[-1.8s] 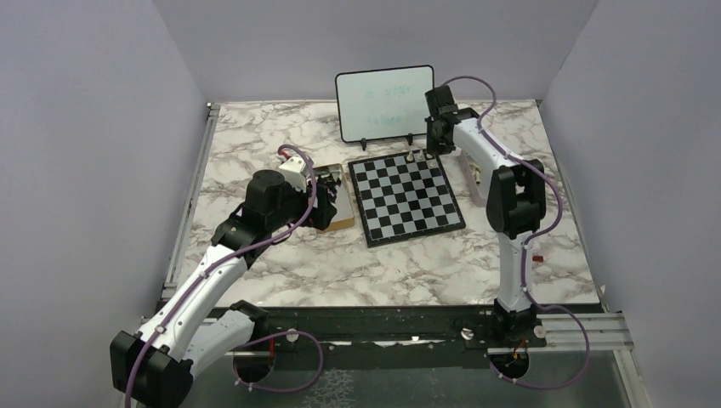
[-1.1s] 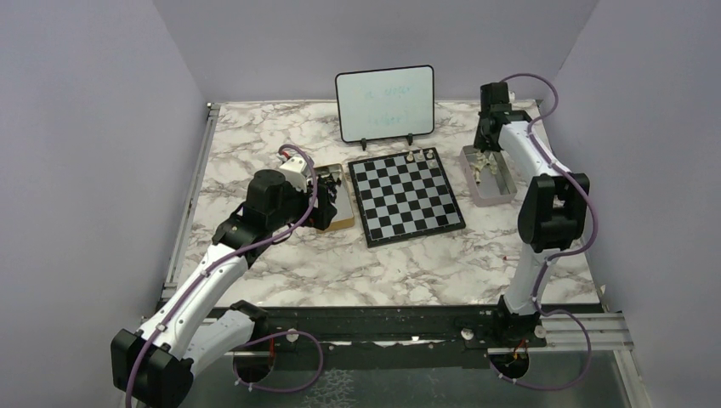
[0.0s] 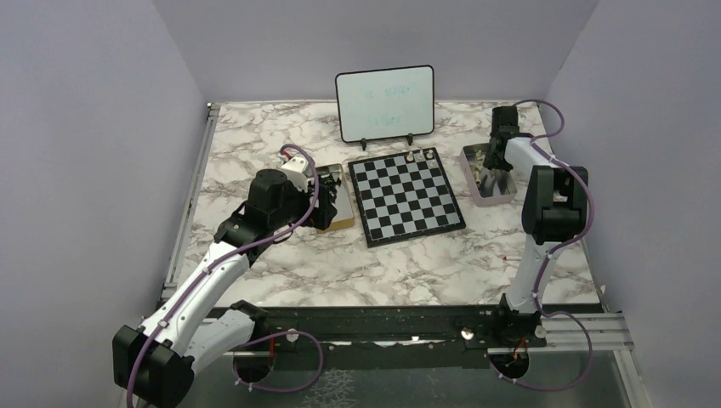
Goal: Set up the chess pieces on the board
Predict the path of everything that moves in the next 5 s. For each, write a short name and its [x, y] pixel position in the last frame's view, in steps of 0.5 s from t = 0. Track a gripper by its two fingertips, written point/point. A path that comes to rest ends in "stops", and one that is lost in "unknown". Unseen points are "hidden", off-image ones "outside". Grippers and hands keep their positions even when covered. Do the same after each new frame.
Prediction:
robot's right gripper: [493, 166]/[501, 169] [494, 169]/[498, 170] [494, 169]/[496, 169] [493, 164]/[495, 164] [467, 152]/[469, 153] [430, 156]/[432, 156] [423, 166]/[425, 166] stops

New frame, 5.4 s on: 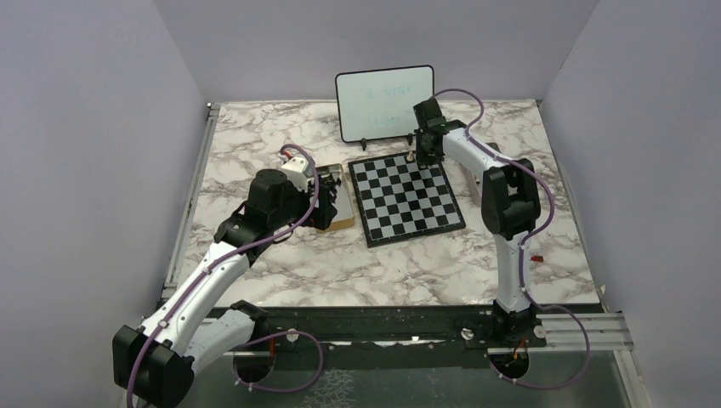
robot's right gripper: [422, 163]/[425, 164] [422, 163]/[425, 163] [421, 164]/[427, 164] [433, 146]/[439, 146] [478, 149]/[485, 151] [480, 141]/[487, 142] [477, 146]/[485, 147] [475, 147]/[483, 147] [474, 150]/[480, 149] stops

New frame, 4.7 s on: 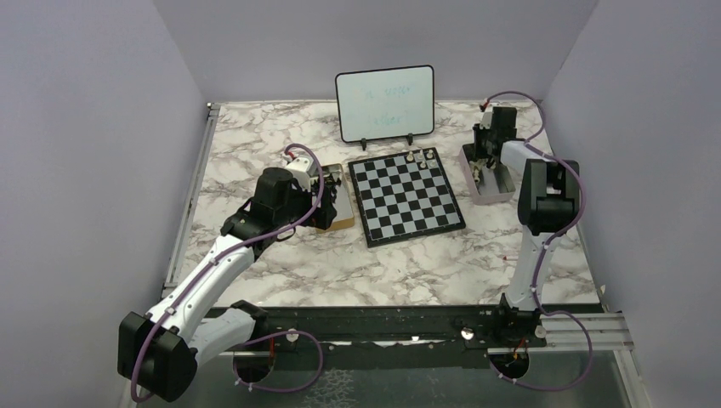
robot's right gripper: [474, 151]/[479, 151] [479, 151]/[481, 151] [484, 143]/[485, 143] [480, 138]/[482, 138] [433, 154]/[435, 154] [405, 166]/[406, 166] [409, 167]/[410, 167] [411, 164]/[412, 164] stops

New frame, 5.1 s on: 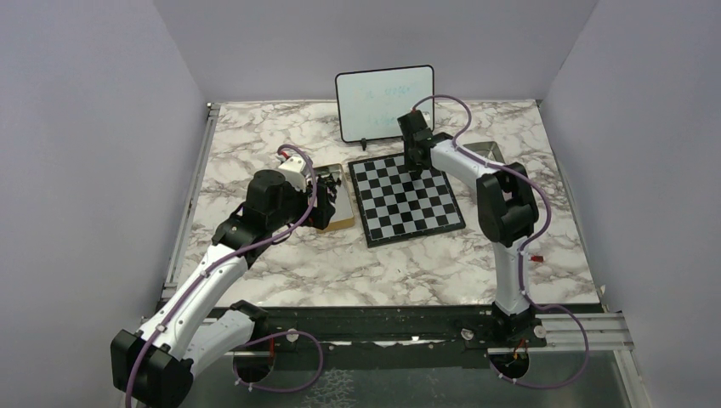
robot's right gripper: [411, 167]/[416, 167] [416, 154]/[422, 154] [458, 146]/[464, 147] [487, 151]/[493, 152] [483, 155]/[489, 156] [481, 158]/[486, 159] [480, 156]/[484, 157] [476, 153]/[480, 154] [471, 158]/[477, 159] stops

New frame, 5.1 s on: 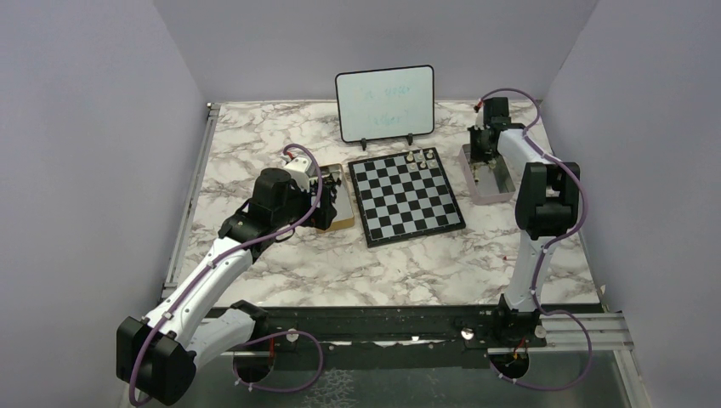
white chess piece: hidden hidden hidden [395, 157] hidden hidden [373, 167] stops
robot's right gripper: [472, 161]/[474, 161] [475, 154]/[475, 154] [458, 142]/[458, 142] [416, 148]/[416, 148] [379, 156]/[380, 156] [370, 161]/[370, 161] stops

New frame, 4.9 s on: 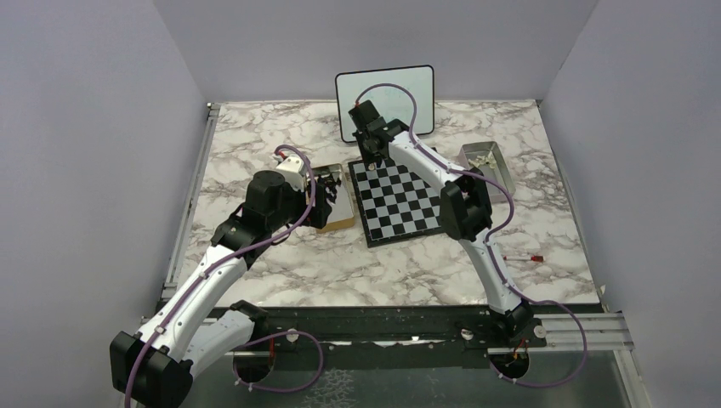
robot's right gripper: [370, 160]/[371, 160] [369, 160]/[371, 159] [369, 159]/[370, 159] [368, 158]/[370, 158] [367, 160]/[370, 159] [363, 158]/[373, 155] [390, 146]/[399, 144] [460, 141]/[467, 141] [483, 149]/[490, 149] [477, 156]/[482, 156] [475, 159]/[480, 159]

